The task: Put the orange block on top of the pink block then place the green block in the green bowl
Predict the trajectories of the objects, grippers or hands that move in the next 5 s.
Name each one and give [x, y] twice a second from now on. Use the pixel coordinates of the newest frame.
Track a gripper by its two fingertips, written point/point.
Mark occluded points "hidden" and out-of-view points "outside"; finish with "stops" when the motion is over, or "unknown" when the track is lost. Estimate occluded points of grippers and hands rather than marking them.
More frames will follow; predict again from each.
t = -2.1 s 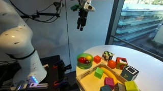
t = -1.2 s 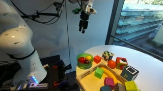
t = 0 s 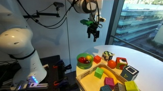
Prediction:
gripper: [94, 42]/[89, 38] [95, 42]/[90, 39] [95, 45]/[90, 41] [97, 51]/[92, 47] [98, 56]/[93, 52] [100, 58]/[95, 53] [100, 58]/[95, 54] [100, 58]/[95, 54] [102, 59]/[96, 54] [101, 60]/[96, 56] [101, 59]/[98, 57]

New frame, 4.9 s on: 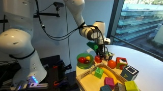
orange block: [98, 59] [100, 58] [102, 58] [106, 64] [110, 74] [111, 77] [112, 79] stops
gripper: [101, 60]/[97, 57] [103, 58]/[100, 55] [105, 58]/[102, 55] [109, 65]/[105, 62] [113, 76]/[109, 71] [115, 79]/[109, 72] [112, 75]/[106, 67] [105, 70]/[102, 63] [100, 71]/[99, 64] [99, 72]/[99, 65] [98, 73]/[100, 66]

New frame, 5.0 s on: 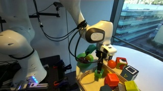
green block: [99, 73] [99, 73] [99, 73] [100, 72] [102, 67] [102, 59] [99, 53] [95, 51] [91, 52] [88, 53] [87, 54]
gripper: [98, 73]/[100, 66] [98, 74]/[100, 67] [99, 75]/[101, 68] [100, 73]/[101, 69] [102, 68]/[103, 64] [103, 59]/[103, 56] [101, 54]/[100, 51] [97, 51]/[95, 49] [92, 52]/[90, 49] [89, 54]/[87, 52] [88, 57]/[85, 52]

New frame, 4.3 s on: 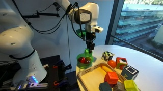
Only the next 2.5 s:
green block: [88, 53] [87, 54] [87, 55] stops
gripper: [90, 53]/[88, 50] [88, 56]/[86, 53] [88, 57]/[85, 51] [88, 55]/[85, 49] [88, 50]/[84, 45] [89, 45]/[85, 40]

